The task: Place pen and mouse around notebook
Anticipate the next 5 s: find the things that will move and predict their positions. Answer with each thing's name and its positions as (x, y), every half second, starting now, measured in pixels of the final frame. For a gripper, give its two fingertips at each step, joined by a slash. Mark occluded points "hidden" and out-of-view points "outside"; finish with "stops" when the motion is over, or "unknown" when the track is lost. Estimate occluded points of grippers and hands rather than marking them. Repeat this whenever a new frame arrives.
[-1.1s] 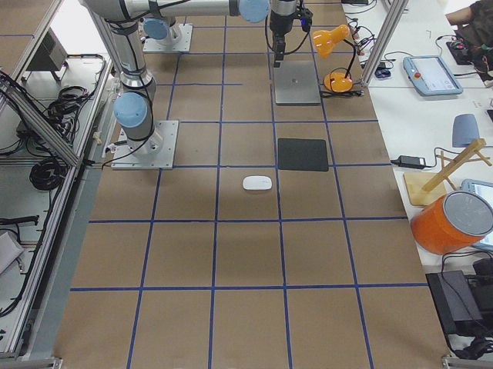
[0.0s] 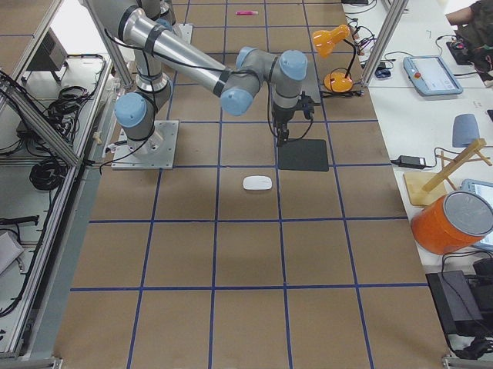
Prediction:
white computer mouse: (257, 183) (257, 183) (257, 183) (257, 183) (261, 179) (271, 173) (286, 163) (301, 154) (304, 151) stops
pink pen: (246, 13) (246, 13) (246, 13) (246, 13) (246, 13) (249, 15) (255, 18) (261, 21) (261, 38) (260, 59) (258, 79)
right gripper: (280, 147)/(280, 141) (273, 173)/(273, 166) (266, 189)/(266, 181) (261, 190)/(261, 181) (264, 187)/(264, 177) (273, 180)/(273, 170) (289, 170)/(288, 161) (304, 161)/(304, 152) (293, 131)/(293, 123) (274, 93)/(273, 87) (255, 58)/(255, 54)
left gripper: outside outside outside (243, 15)/(243, 11) (244, 15)/(244, 11) (247, 16)/(248, 14) (252, 18)/(255, 18) (258, 20)/(263, 23) (258, 36)/(265, 39) (257, 57)/(264, 59) (255, 77)/(263, 78)

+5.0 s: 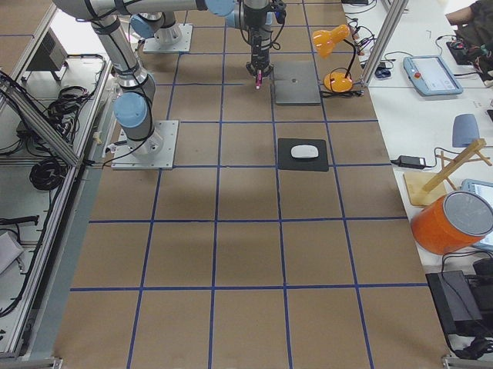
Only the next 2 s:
right gripper: (255, 58)/(255, 54) (262, 59)/(262, 55) (270, 61)/(270, 56) (277, 61)/(277, 57) (277, 60)/(277, 55)

